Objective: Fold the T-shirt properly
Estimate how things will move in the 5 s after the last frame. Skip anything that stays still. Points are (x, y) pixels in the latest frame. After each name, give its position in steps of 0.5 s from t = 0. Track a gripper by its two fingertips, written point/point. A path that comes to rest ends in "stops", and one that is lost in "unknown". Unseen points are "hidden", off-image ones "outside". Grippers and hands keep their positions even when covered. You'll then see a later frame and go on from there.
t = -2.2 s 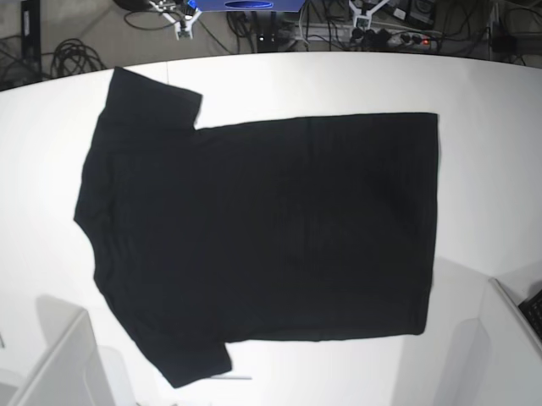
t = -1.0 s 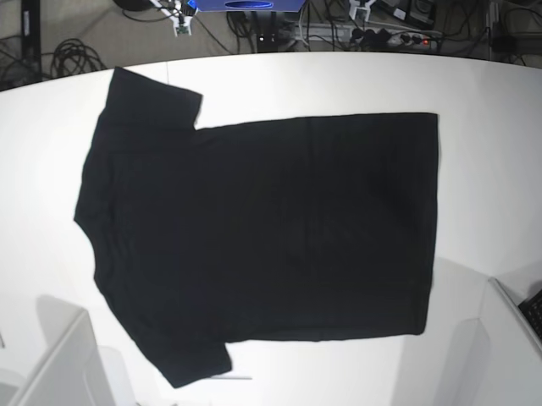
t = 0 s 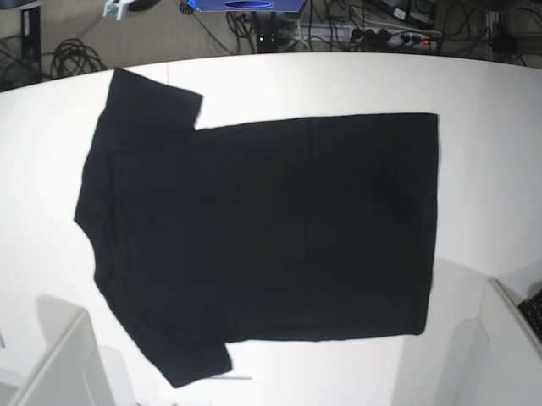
robot's left gripper: outside (457, 34)/(457, 34) (488, 64)/(465, 65) (499, 79)/(461, 81) (500, 97)/(468, 96) (509, 106)/(473, 110) (504, 106)/(470, 112) (486, 126)/(457, 137) (451, 134)/(425, 149) (420, 138)/(419, 138) (422, 131)/(421, 131)
robot's right gripper: (139, 5)/(139, 5) (80, 62)/(80, 62) (100, 120)/(94, 113) (86, 136)/(82, 127) (90, 138)/(82, 120) (84, 141)/(75, 125) (106, 131)/(95, 121) (116, 128)/(106, 120) (117, 125)/(111, 120) (116, 125)/(109, 120) (111, 121)/(111, 120)

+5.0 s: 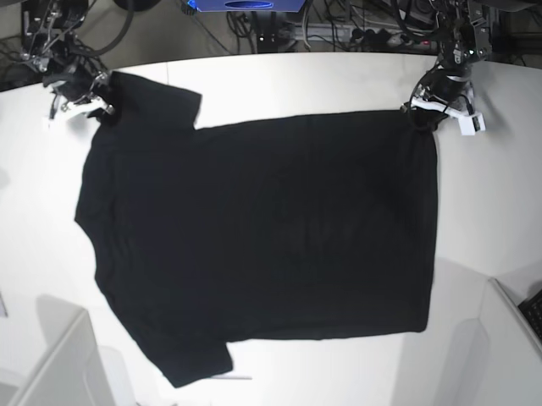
black T-shirt: (254, 226) (261, 193) (263, 184) (264, 196) (266, 213) (268, 219) (268, 221) stops
robot's left gripper: (422, 131)/(421, 131) (449, 108)/(448, 108) (446, 119)/(445, 120) (449, 148)/(448, 149) (460, 161)/(459, 161) (461, 162)/(460, 163) (465, 174)/(464, 174) (453, 179)/(452, 180) (494, 179)/(461, 199) (484, 128)/(457, 147) (448, 155)/(446, 156)
robot's right gripper: (111, 121)/(111, 120) (99, 86)/(99, 86) (97, 114)/(97, 114) (97, 149)/(97, 149) (94, 175)/(94, 175) (114, 197)/(114, 197) (119, 209)/(119, 209) (123, 210)/(118, 207) (105, 207)/(87, 199) (105, 147)/(89, 132) (106, 149)/(89, 133)

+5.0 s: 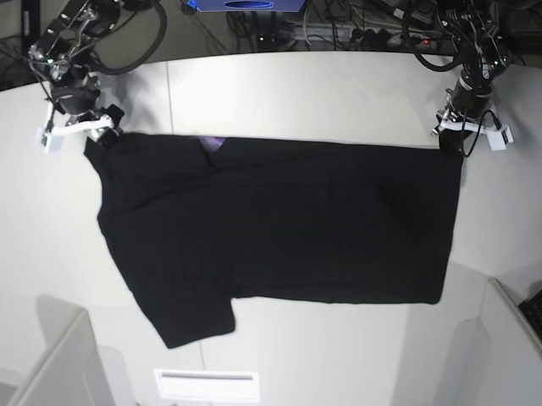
robot's left gripper: (448, 155)/(446, 156) (453, 138)/(453, 138) (447, 151)/(447, 151) (439, 175)/(438, 175) (438, 195)/(438, 195) (427, 210)/(427, 210) (436, 218)/(436, 218) (469, 161)/(469, 161) (477, 140)/(461, 161) (456, 163)/(439, 182) (451, 163)/(443, 174)
robot's right gripper: (106, 149)/(89, 133) (105, 147)/(89, 132) (105, 149)/(89, 134) (104, 148)/(88, 133) (104, 149)/(88, 133) (104, 153)/(88, 137) (103, 154)/(87, 139) (105, 153)/(90, 138) (107, 154)/(92, 138) (108, 148)/(94, 132) (104, 137)/(94, 117)

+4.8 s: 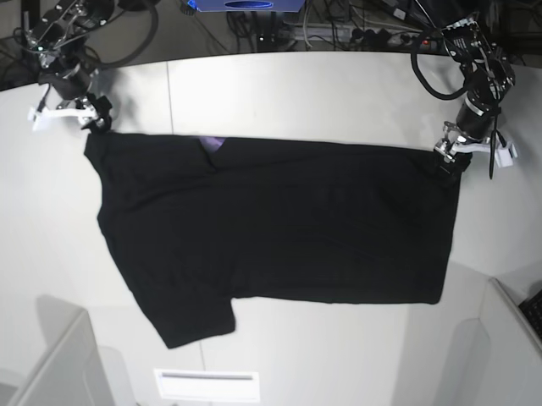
black T-shirt: (268, 223) (268, 223) (271, 226) (275, 229) (279, 232) (277, 196) (276, 165) (275, 161) stops
robot's left gripper: (456, 162)/(441, 182) (447, 162)/(443, 167) (444, 162)/(444, 163) (453, 173)/(452, 173) (472, 183)/(471, 184) (466, 129)/(465, 130) (454, 85)/(453, 86) (455, 84)/(453, 84) (524, 90)/(500, 109) (528, 122)/(528, 122) (532, 109)/(532, 109)
robot's right gripper: (97, 137)/(87, 119) (102, 150)/(93, 130) (96, 147)/(95, 146) (88, 182)/(88, 182) (83, 192)/(82, 191) (85, 125)/(85, 125) (87, 103)/(87, 102) (90, 96)/(86, 92) (84, 120)/(68, 106) (110, 244)/(91, 235) (152, 264)/(127, 256)

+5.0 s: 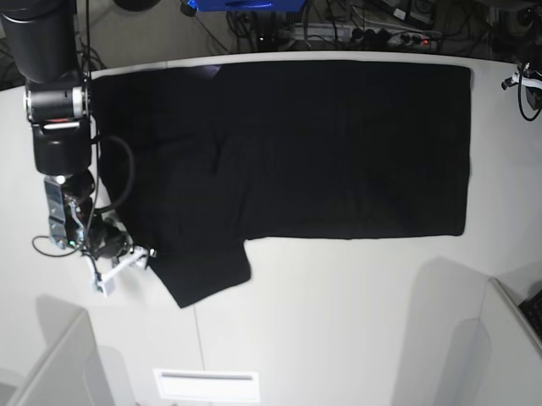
black T-shirt: (275, 161) (275, 161) (275, 161) (275, 161) (275, 161) (275, 161) (275, 160) (275, 158) (275, 153) (275, 136) (276, 120)
robot's left gripper: (532, 109)/(532, 109) (532, 110)/(532, 110) outside/(526, 142) (523, 197)/(484, 205) (480, 227)/(442, 233) (455, 234)/(435, 237) (443, 231)/(441, 231) (464, 221)/(463, 221) (468, 216)/(466, 216) (468, 184)/(467, 184) (480, 160)/(479, 160)
robot's right gripper: (152, 264)/(127, 256) (154, 264)/(135, 260) (147, 262)/(146, 262) (148, 263)/(147, 263) (148, 264)/(147, 264) (148, 264)/(147, 264) (155, 265)/(155, 265) (141, 267)/(140, 267) (130, 254)/(129, 254) (110, 224)/(109, 224) (92, 188)/(92, 188)

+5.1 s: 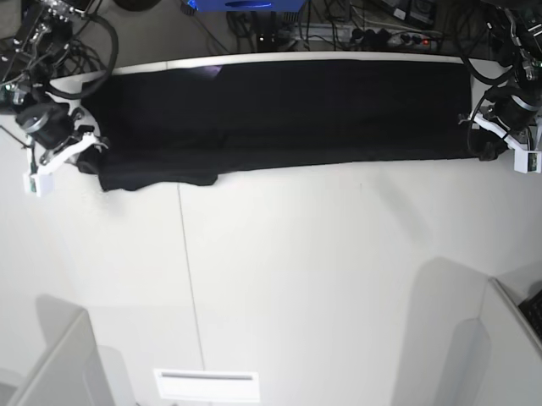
black T-shirt: (276, 118) (276, 114) (276, 113) (276, 112) (276, 110) (277, 110) (279, 120) (282, 136) (284, 147) stops
robot's left gripper: (480, 160)/(479, 160) (476, 134)/(474, 134) (468, 122)/(467, 122) (461, 105)/(460, 105) (461, 102)/(460, 102) (512, 106)/(484, 106) (456, 112)/(456, 112) (455, 135)/(455, 135) (466, 158)/(466, 158) (499, 147)/(498, 147) (505, 130)/(468, 136)
robot's right gripper: (95, 179)/(94, 179) (97, 137)/(97, 137) (111, 127)/(110, 127) (100, 127)/(99, 127) (96, 121)/(95, 121) (98, 123)/(87, 120) (123, 141)/(122, 141) (110, 169)/(110, 169) (116, 200)/(116, 200) (105, 205)/(105, 205) (114, 186)/(114, 186)

